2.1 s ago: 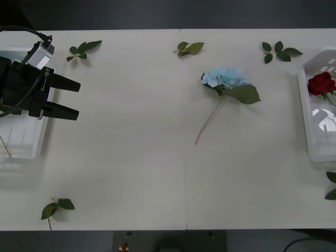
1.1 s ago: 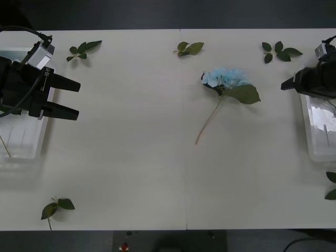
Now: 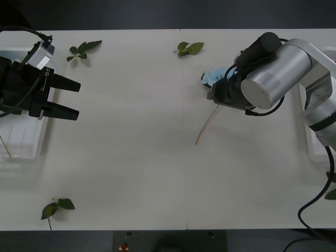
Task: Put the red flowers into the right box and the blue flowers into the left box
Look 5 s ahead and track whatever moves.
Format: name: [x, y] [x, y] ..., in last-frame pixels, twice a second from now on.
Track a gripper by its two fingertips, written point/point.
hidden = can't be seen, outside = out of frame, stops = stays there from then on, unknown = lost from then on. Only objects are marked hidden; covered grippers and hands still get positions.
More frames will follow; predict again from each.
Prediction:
blue hydrangea flower: [227, 92] [227, 92] [227, 92] [227, 92] [227, 92] [224, 93] [218, 88] [217, 66] [211, 31] [193, 22] [162, 27]
left gripper: [80, 87]/[78, 115] [80, 87]/[78, 115] [80, 87]/[78, 115] [80, 87]/[78, 115] [80, 87]/[78, 115] [80, 87]/[78, 115] [80, 87]/[78, 115] [80, 87]/[78, 115] [80, 88]/[78, 116] [81, 90]/[79, 117] [85, 93]/[80, 116]
right gripper: [207, 96]/[222, 99] [203, 100]/[223, 103] [202, 103]/[222, 107] [204, 102]/[224, 106] [206, 103]/[225, 107] [209, 106]/[221, 109] [214, 101]/[217, 102] [214, 81]/[217, 83] [206, 50]/[209, 51] [181, 39]/[183, 40] [147, 45]/[149, 47]

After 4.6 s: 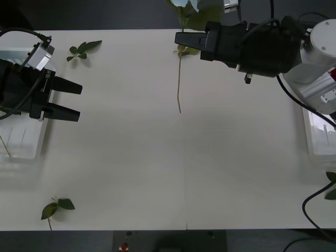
blue hydrangea flower: [189, 21] [155, 29] [138, 35] [134, 35] [133, 35] [132, 36] [134, 36] [65, 30] [16, 33] [3, 49] [1, 67]
left gripper: [81, 90]/[79, 117] [86, 94]/[80, 116] [106, 104]/[100, 116] [128, 106]/[125, 113] [131, 111]/[133, 112] [132, 112]/[133, 112] [129, 111]/[131, 112] [57, 101]/[58, 101] [14, 94]/[15, 95] outside outside
right gripper: [175, 38]/[177, 39] [140, 47]/[142, 49] [123, 52]/[125, 53] [119, 52]/[121, 53] [119, 52]/[121, 53] [117, 52]/[122, 53] [112, 51]/[128, 55] [122, 53]/[139, 53] [144, 61]/[159, 56] [169, 72]/[179, 62] [175, 79]/[183, 67]

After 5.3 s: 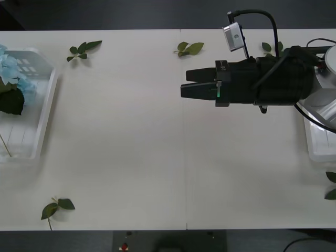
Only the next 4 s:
blue hydrangea flower: [3, 79] [18, 81] [71, 107] [69, 109] [68, 113] [66, 118] stops
left gripper: outside outside outside [0, 115]/[2, 137] [22, 117]/[25, 141] [43, 119]/[48, 145] [62, 110]/[64, 141] [79, 96]/[73, 132] [96, 81]/[83, 123]

